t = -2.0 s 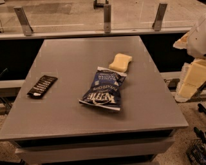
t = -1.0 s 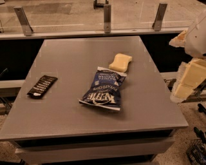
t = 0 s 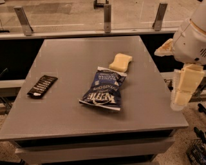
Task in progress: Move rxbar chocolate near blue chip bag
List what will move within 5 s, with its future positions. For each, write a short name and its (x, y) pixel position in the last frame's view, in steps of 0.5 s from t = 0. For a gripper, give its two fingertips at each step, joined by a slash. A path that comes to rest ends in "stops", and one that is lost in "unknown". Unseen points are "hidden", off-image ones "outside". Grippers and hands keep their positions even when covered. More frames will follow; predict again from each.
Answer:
robot gripper: (155, 53)/(176, 109) (138, 63)/(174, 122) (119, 73)/(171, 140) (101, 79)/(157, 141) (81, 82)/(135, 133) (67, 89)/(117, 129) (50, 95)/(98, 131) (46, 94)/(94, 129) (42, 97)/(91, 128) (27, 98)/(82, 124) (12, 96)/(73, 120)

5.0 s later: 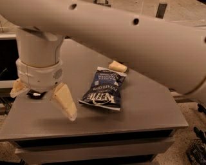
robot gripper: (12, 96)/(73, 120) (4, 90)/(71, 114) (0, 91)/(69, 112) (0, 88)/(61, 105) (0, 85)/(53, 100) (0, 81)/(48, 95) (0, 79)/(46, 91) (0, 79)/(50, 91) (0, 83)/(56, 94) (14, 90)/(53, 97) (28, 96)/(40, 98)

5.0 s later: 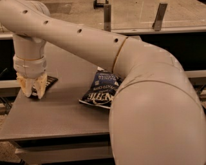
black rxbar chocolate bar: (42, 87) (40, 86) (37, 86) (44, 84) (52, 82) (63, 82) (72, 83) (77, 83) stops
robot gripper: (28, 96)/(40, 98) (28, 95)/(35, 96) (28, 94)/(31, 95) (35, 92)/(37, 92) (43, 91)/(46, 91) (55, 91)/(57, 91) (64, 92)/(67, 92) (70, 91)/(72, 91) (72, 90)/(75, 90) (72, 89)/(74, 89) (62, 83)/(82, 91)

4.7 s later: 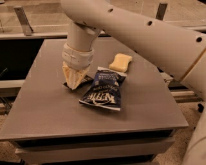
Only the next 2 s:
robot gripper: (71, 89)/(74, 89) (58, 80)/(87, 92) (53, 72)/(95, 94) (57, 64)/(102, 95) (68, 58)/(108, 97)

